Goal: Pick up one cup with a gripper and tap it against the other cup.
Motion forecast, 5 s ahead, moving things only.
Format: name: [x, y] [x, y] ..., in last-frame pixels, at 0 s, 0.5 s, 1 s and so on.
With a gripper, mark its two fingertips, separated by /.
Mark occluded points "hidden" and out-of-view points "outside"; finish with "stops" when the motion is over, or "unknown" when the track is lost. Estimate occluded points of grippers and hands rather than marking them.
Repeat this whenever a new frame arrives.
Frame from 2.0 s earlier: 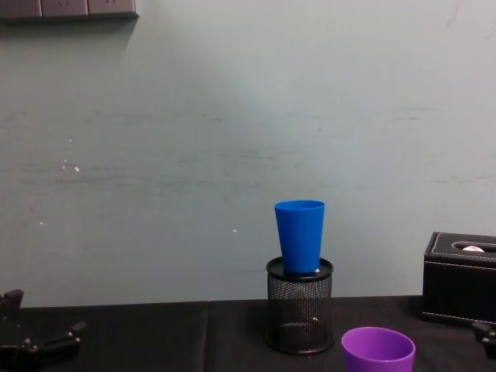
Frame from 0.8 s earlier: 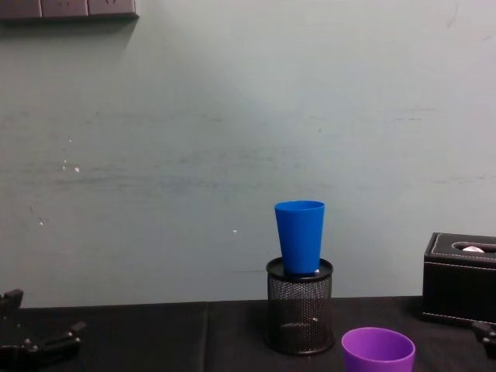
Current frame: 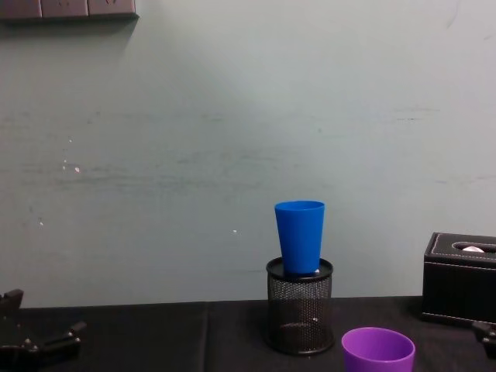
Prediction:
robot's right gripper: [479, 331]/outside [479, 331]/outside [479, 331]/outside [472, 331]/outside [451, 334]/outside [435, 344]/[483, 310] [409, 370]/[455, 332] outside/[440, 346] outside/[424, 351] outside/[412, 349] outside/[400, 349]

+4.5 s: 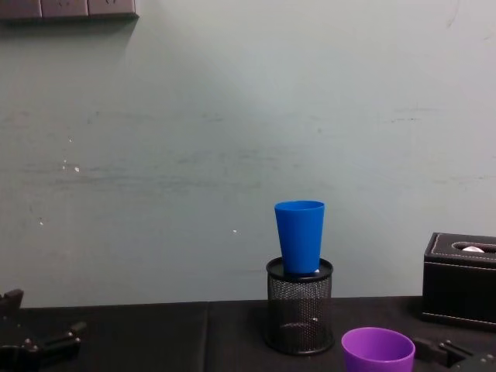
purple plastic cup: [377, 370] [377, 370] [377, 370] [377, 370] [378, 370] [378, 370] [378, 370] [379, 367] [392, 343] [405, 318] [410, 308]
robot's right gripper: outside/[412, 349] outside/[400, 349] outside/[391, 340] outside/[384, 339] [346, 370]/[382, 341] [349, 367]/[379, 342] [349, 367]/[378, 342] [350, 363]/[379, 339] [358, 339]/[389, 314] [373, 303]/[408, 284] [380, 285]/[417, 269]

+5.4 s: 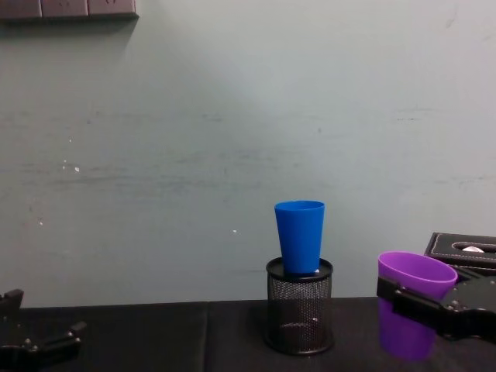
purple plastic cup: [413, 304] [401, 295] [384, 282] [367, 268] [352, 257] [342, 250] [334, 243] [332, 240] [329, 236] stops
robot's right gripper: [381, 285]/[417, 270] [371, 276]/[407, 264] [347, 261]/[381, 250] [335, 245]/[367, 234] [324, 237]/[355, 226] [314, 229]/[344, 218] [307, 226]/[337, 214] [305, 222]/[335, 210] [304, 220]/[333, 208] stops

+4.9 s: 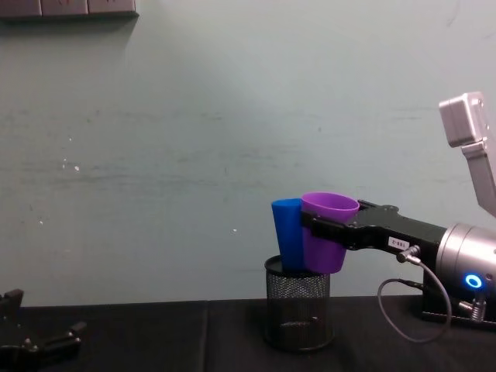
purple plastic cup: [327, 232] [334, 235] [344, 244] [352, 256] [351, 254] [351, 254] [352, 254] [358, 268] [371, 303] [380, 329] [384, 346]
robot's right gripper: [303, 216]/[331, 204] [309, 218]/[337, 207] [317, 227]/[347, 215] [324, 238]/[354, 224] [323, 236]/[354, 223] [323, 236]/[354, 223] [322, 234]/[353, 221] [325, 253]/[356, 237] [340, 286]/[371, 268] [347, 314]/[379, 294] [354, 330]/[386, 310]

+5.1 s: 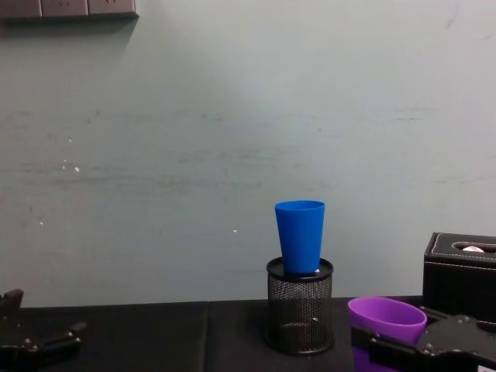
purple plastic cup: [385, 350] [386, 359] [387, 369] stops
robot's right gripper: [354, 334]/[386, 314] [355, 356]/[386, 334] [357, 362]/[388, 340] [357, 363]/[388, 340] [357, 363]/[388, 340] [353, 368]/[395, 337] [351, 362]/[393, 331] [356, 338]/[398, 305] [361, 320]/[403, 288] [361, 320]/[404, 288] [365, 317]/[409, 288]

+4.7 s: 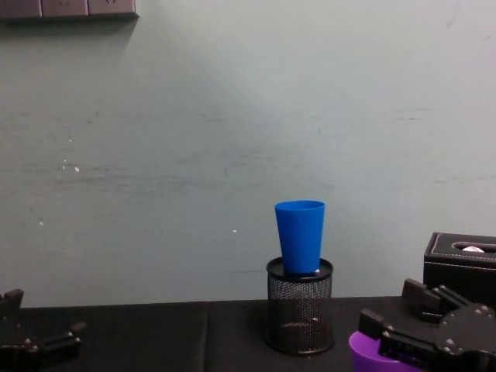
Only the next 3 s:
robot's right gripper: [361, 320]/[403, 288] [369, 316]/[415, 289] [402, 299]/[455, 283] [425, 301]/[481, 291] [433, 325]/[491, 318] [435, 345]/[492, 338] [434, 344]/[491, 338]

